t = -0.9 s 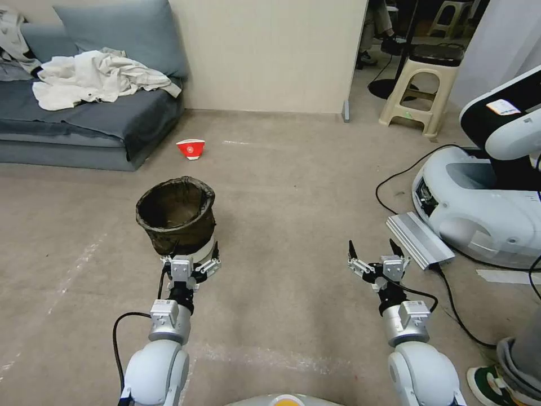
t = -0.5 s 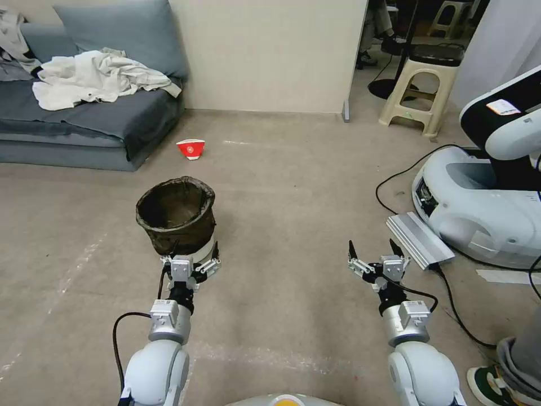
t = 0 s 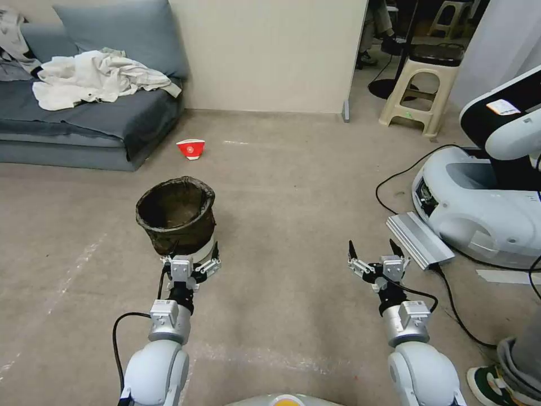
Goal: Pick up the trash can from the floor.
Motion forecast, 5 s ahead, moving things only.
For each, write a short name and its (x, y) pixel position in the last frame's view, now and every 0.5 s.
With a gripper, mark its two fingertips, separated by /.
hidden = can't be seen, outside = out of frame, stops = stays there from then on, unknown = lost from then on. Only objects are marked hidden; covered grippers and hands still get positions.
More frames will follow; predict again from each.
trash can with black liner: (177, 220) (177, 220) (177, 220) (193, 216) (240, 208) (249, 211) (248, 231) (246, 251) (246, 257) stops
robot's left gripper: (179, 240)/(218, 242) (132, 208)/(184, 208) (118, 207)/(175, 207) (122, 214)/(176, 214) (121, 212)/(176, 212) (119, 211)/(174, 211) (119, 211)/(174, 211) (125, 214)/(177, 213) (152, 226)/(192, 224) (179, 222)/(214, 221) (196, 236)/(228, 235)
robot's right gripper: (390, 237)/(350, 239) (432, 225)/(380, 222) (430, 231)/(379, 229) (432, 230)/(381, 228) (435, 230)/(384, 226) (434, 229)/(383, 225) (434, 229)/(383, 225) (428, 231)/(379, 227) (426, 229)/(377, 225) (423, 234)/(375, 229) (420, 241)/(375, 236)

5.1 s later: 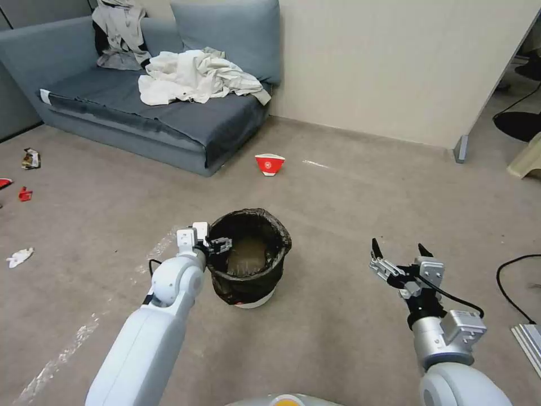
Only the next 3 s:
trash can with black liner: (246, 257) (244, 256) (246, 257) (248, 248) (250, 237) (248, 238) (244, 246)
robot's left gripper: (198, 237)/(230, 235) (202, 239)/(232, 236) (207, 239)/(227, 238) (212, 235)/(217, 235) (212, 211)/(214, 211) (202, 215)/(204, 215) (194, 224)/(196, 224)

